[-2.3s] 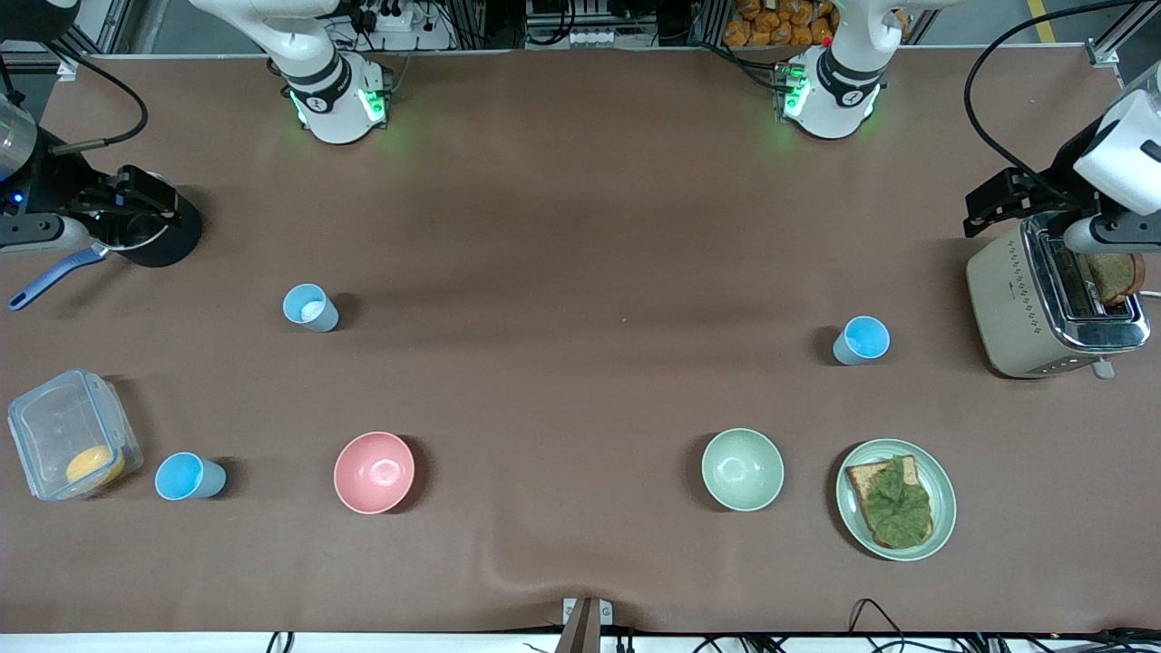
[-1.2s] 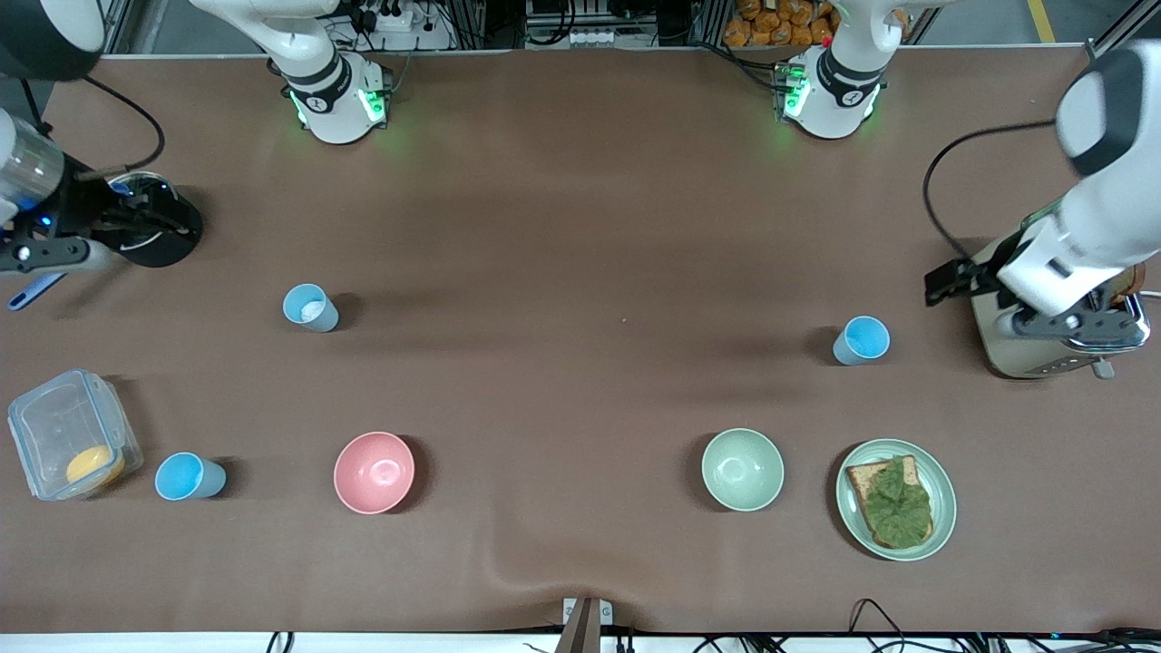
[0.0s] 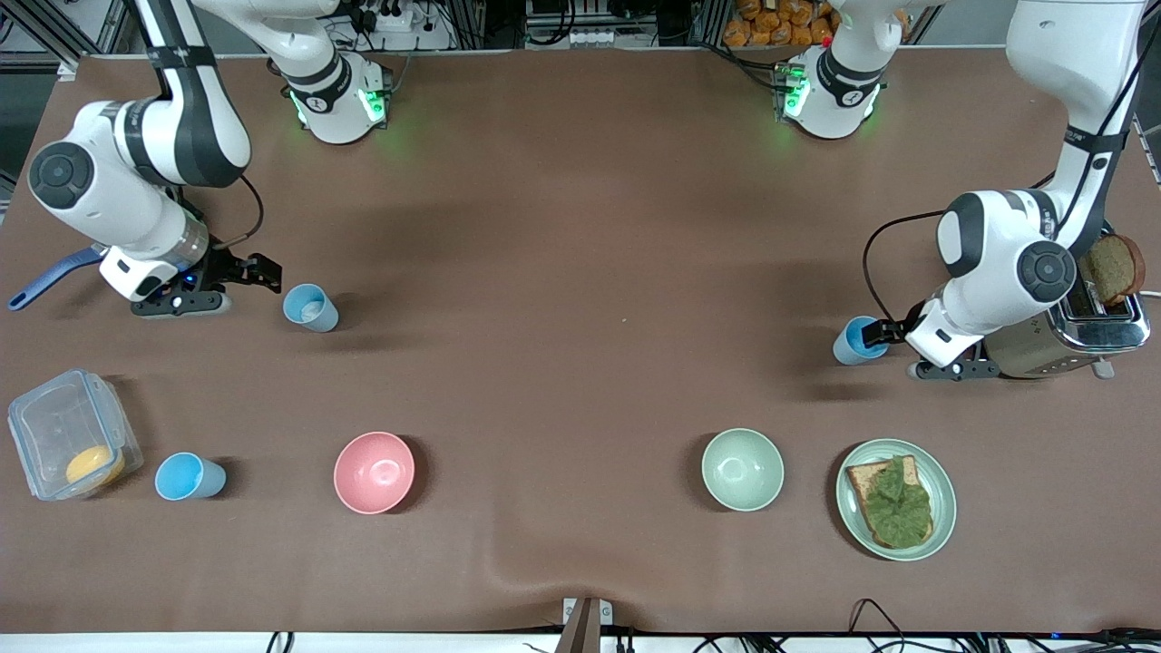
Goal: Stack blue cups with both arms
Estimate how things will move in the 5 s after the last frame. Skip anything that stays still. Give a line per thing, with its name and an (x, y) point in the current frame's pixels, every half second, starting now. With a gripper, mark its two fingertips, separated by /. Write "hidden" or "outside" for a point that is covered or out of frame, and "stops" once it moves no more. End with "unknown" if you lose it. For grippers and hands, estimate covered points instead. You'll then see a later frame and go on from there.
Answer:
pale blue cup: (310, 307) (310, 307) (310, 307) (313, 304) (314, 303) (315, 303) (318, 304) (343, 306) (454, 291) (563, 271) (566, 279)
bright blue cup: (860, 341) (859, 345) (871, 342) (892, 311) (891, 296) stops
robot's left gripper: (867, 345)/(914, 344) (868, 346)/(886, 346) (887, 354)/(888, 354) (933, 307)/(934, 307) (908, 300)/(910, 300) stops
robot's right gripper: (223, 293)/(275, 288) (247, 324)/(295, 320) (251, 327)/(297, 322) (251, 320)/(298, 314) (252, 314)/(299, 308) (266, 308)/(299, 303) (293, 304)/(294, 304) (313, 312)/(314, 312) (440, 289)/(442, 289) (541, 269)/(542, 269) (547, 278)/(548, 278)

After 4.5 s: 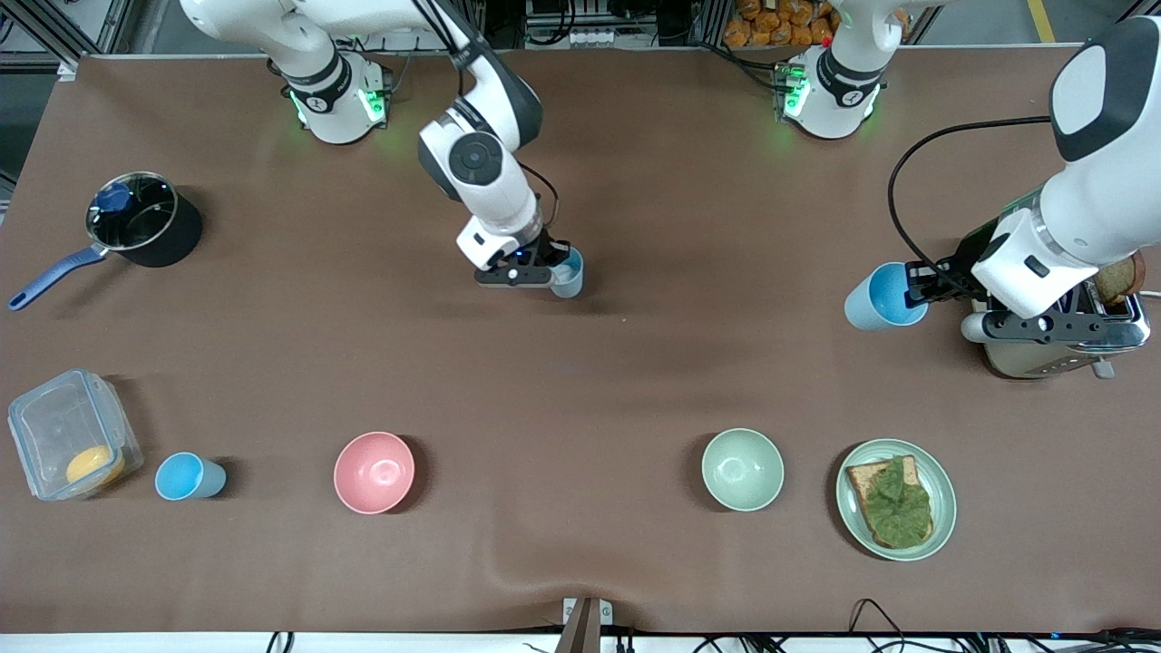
bright blue cup: (885, 296) (885, 294) (862, 287) (782, 278) (668, 272) (581, 272) (555, 274) stops
robot's left gripper: (908, 303)/(910, 303) (908, 301)/(910, 301) (897, 297)/(898, 297) (808, 284)/(810, 285) (691, 276)/(693, 276) (593, 265)/(594, 264) (571, 260)/(573, 260) (573, 265)/(574, 265) (572, 267)/(573, 267) (560, 272)/(580, 268) (564, 275)/(618, 263)
robot's right gripper: (542, 270)/(544, 270) (547, 278)/(548, 278) (521, 278)/(540, 280) (398, 294)/(453, 304) (215, 282)/(272, 287) (154, 265)/(216, 273) (148, 262)/(215, 265) (116, 251)/(183, 250) (101, 227)/(168, 226) (88, 222)/(153, 223) (96, 229)/(160, 230)

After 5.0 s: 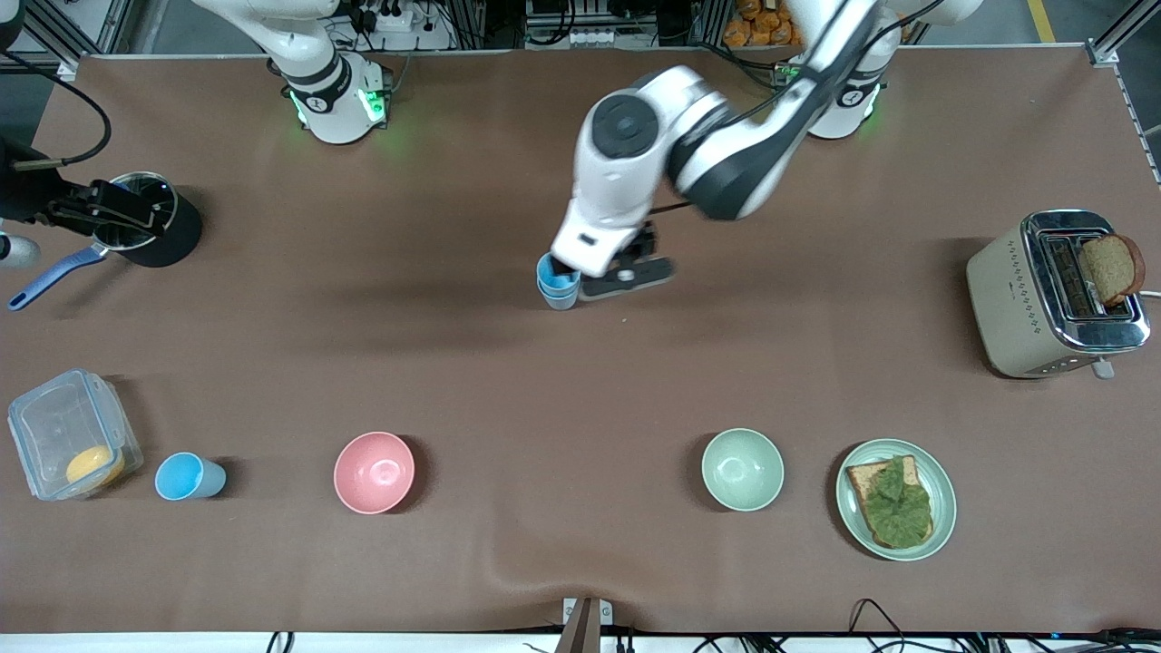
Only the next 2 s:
robot's left gripper: (575, 276)/(629, 262) (747, 302)/(812, 284) (849, 312)/(918, 296) (922, 313)/(989, 300) (963, 287)/(1033, 278)

